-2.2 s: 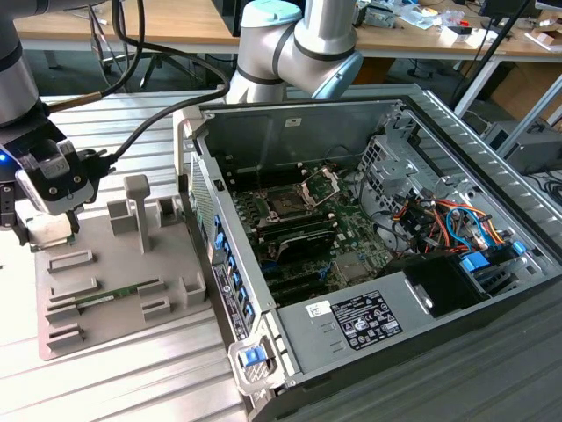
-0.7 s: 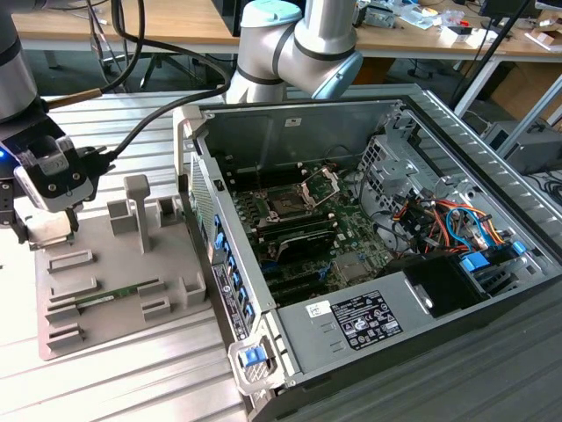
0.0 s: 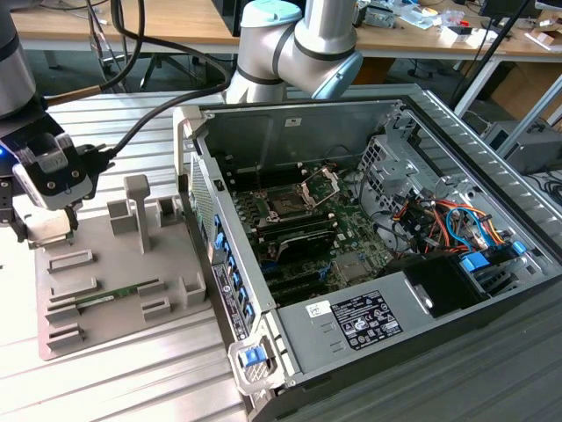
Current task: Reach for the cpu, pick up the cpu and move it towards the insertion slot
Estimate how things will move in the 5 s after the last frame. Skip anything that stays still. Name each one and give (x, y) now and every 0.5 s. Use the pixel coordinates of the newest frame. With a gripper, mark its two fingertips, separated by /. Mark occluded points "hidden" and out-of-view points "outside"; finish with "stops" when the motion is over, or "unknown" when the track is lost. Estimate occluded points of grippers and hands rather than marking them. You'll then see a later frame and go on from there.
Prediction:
silver square CPU: (47, 227) (47, 226) (47, 225) (47, 224) (47, 223) (46, 222) (46, 222) (45, 221) (45, 221) (44, 218) (43, 216)
gripper: (70, 221)/(27, 233) (70, 220)/(26, 231) (69, 219)/(26, 231) (69, 219)/(25, 230) (69, 218)/(25, 230) (68, 217)/(24, 229) (68, 217)/(24, 228) (68, 216)/(24, 228) (68, 215)/(23, 227) (66, 212)/(21, 223) (66, 210)/(20, 222)

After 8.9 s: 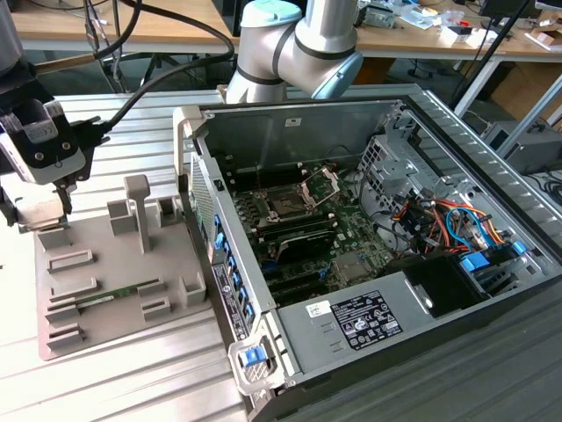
gripper: (64, 205)/(17, 216) (64, 204)/(17, 216) (63, 204)/(17, 215) (63, 203)/(16, 214) (62, 202)/(15, 213) (62, 200)/(15, 211) (61, 199)/(14, 210) stops

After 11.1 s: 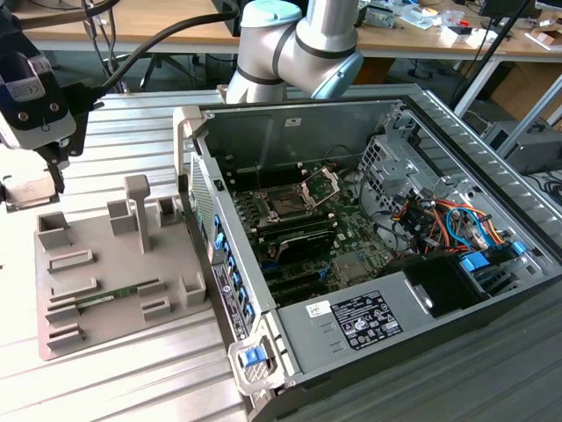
silver square CPU: (30, 192) (29, 190) (29, 189) (28, 188) (28, 187) (27, 185) (26, 184) (25, 183) (25, 181) stops
gripper: (56, 184)/(6, 195) (56, 183)/(5, 194) (55, 182)/(5, 193) (55, 181)/(4, 192) (54, 180)/(3, 191) (54, 179)/(3, 189) (54, 178)/(2, 188) (53, 176)/(1, 186) (53, 174)/(1, 185) stops

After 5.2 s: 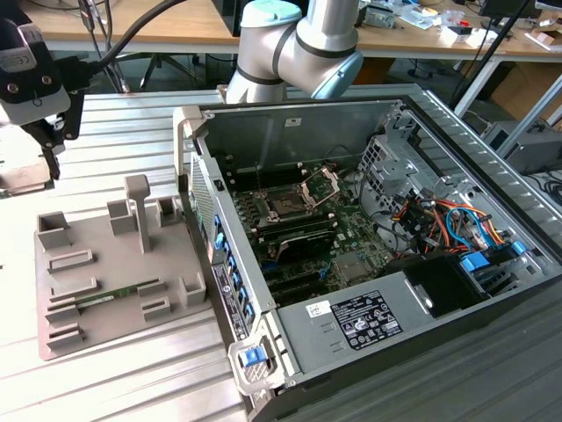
silver square CPU: (24, 178) (23, 176) (22, 174) (21, 172) (20, 171) (19, 168) (18, 166) (17, 163) (15, 160) (14, 157) (13, 155)
gripper: (51, 170)/outside (50, 169)/outside (50, 167)/outside (50, 166)/outside (49, 164)/outside (48, 162)/outside (47, 160)/outside (46, 158)/outside (45, 154)/outside (44, 151)/outside (43, 149)/outside

